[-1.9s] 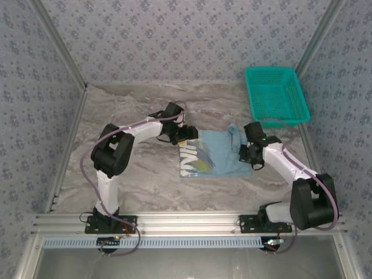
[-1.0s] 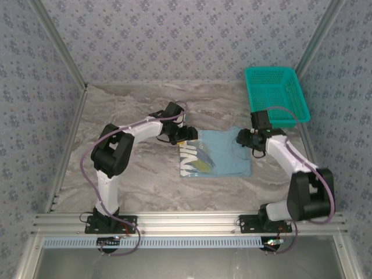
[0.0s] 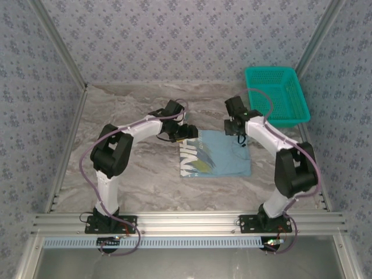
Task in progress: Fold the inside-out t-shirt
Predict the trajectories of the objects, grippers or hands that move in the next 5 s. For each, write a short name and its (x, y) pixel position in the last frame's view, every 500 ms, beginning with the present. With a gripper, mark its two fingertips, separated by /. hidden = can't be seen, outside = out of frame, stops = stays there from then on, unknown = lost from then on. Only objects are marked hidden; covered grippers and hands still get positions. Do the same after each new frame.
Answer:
light blue t-shirt: (214, 153) (212, 152) (200, 149) (190, 151) (192, 152) (192, 152) (192, 152) (192, 152) (193, 151) (193, 151) (184, 96)
robot's left gripper: (184, 140)/(196, 137) (195, 137)/(207, 136) (172, 157)/(185, 156) (173, 146)/(186, 145) (176, 143)/(186, 141) (162, 127)/(174, 124) (162, 132)/(174, 128) (168, 132)/(177, 129) (173, 131)/(178, 129) (180, 128)/(180, 128) (169, 79)/(169, 78)
robot's right gripper: (231, 130)/(239, 129) (233, 153)/(241, 155) (206, 132)/(213, 131) (199, 125)/(209, 124) (204, 134)/(212, 135) (209, 123)/(220, 123) (207, 125)/(218, 125) (205, 126)/(214, 126) (201, 128)/(207, 128) (201, 126)/(201, 126) (203, 78)/(204, 78)

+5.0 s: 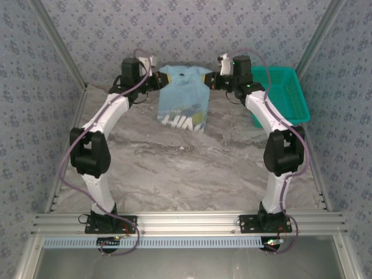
light blue t-shirt: (184, 96) (188, 137) (190, 145) (188, 139) (187, 138) (187, 138) (187, 137) (187, 137) (187, 136) (187, 134) (166, 124)
robot's left gripper: (169, 79)/(169, 79) (175, 138)/(175, 138) (177, 139)/(177, 139) (169, 134)/(171, 134) (160, 130)/(168, 128) (163, 122)/(171, 121) (165, 129)/(173, 126) (157, 134)/(168, 130) (163, 140)/(172, 135) (173, 137)/(175, 136) (147, 118)/(148, 118)
robot's right gripper: (203, 79)/(204, 79) (201, 129)/(201, 129) (201, 132)/(201, 132) (201, 128)/(202, 128) (203, 122)/(209, 122) (197, 118)/(204, 118) (201, 122)/(206, 123) (202, 121)/(209, 121) (200, 129)/(207, 129) (200, 129)/(207, 129) (207, 126)/(214, 127)

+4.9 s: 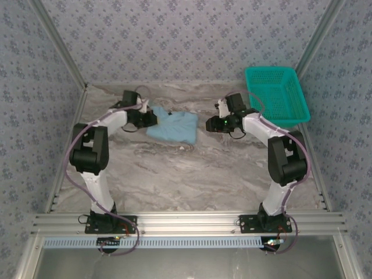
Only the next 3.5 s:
light blue t-shirt: (173, 126) (140, 116) (116, 111) stops
robot's left gripper: (156, 123)/(157, 122) (112, 110)/(113, 110) (101, 106)/(102, 106) (87, 106)/(99, 107) (88, 115)/(107, 109) (103, 144)/(122, 140) (105, 135)/(124, 132) (104, 134)/(124, 131)
robot's right gripper: (206, 128)/(214, 128) (205, 132)/(212, 133) (200, 134)/(207, 135) (199, 132)/(206, 132) (222, 129)/(242, 125) (248, 136)/(268, 137) (252, 134)/(272, 136) (252, 132)/(272, 135)

